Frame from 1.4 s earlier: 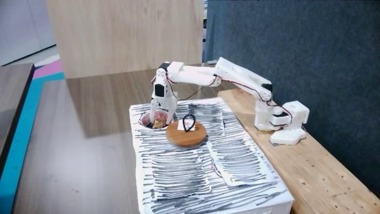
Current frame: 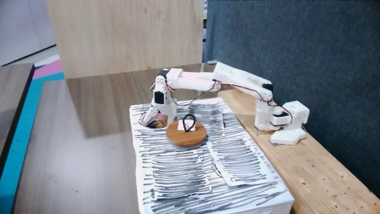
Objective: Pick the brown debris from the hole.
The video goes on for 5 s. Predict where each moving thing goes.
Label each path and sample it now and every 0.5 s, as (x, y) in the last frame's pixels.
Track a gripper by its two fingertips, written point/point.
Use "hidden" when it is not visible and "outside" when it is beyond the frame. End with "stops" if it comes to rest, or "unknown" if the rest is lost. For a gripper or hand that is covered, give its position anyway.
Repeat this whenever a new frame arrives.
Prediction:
brown debris piece: (162, 119) (162, 118) (163, 118) (156, 118) (154, 122) (156, 123) (157, 122) (157, 122) (158, 122) (160, 122) (163, 118)
gripper: (168, 133)/(154, 133) (169, 132)/(155, 132) (168, 132)/(167, 132) (157, 119)/(157, 119) (150, 104)/(150, 104) (160, 126)/(152, 126) (165, 129)/(152, 129) (166, 123)/(154, 121) (166, 126)/(154, 125) (167, 129)/(155, 129) (166, 129)/(164, 129)

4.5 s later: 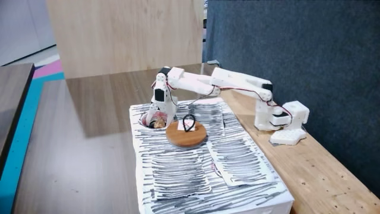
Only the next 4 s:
brown debris piece: (159, 125) (163, 124) (161, 119) (153, 106) (154, 123) (154, 124) (150, 130) (145, 135) (142, 139)
brown debris piece: (160, 122) (163, 118) (161, 114) (154, 99) (153, 115) (153, 117) (147, 120) (142, 123) (138, 126)
gripper: (167, 129)/(155, 129) (166, 129)/(164, 129) (160, 120)/(158, 120) (151, 112)/(150, 112) (151, 127)/(149, 127) (151, 129)/(149, 129) (151, 130)/(139, 130) stops

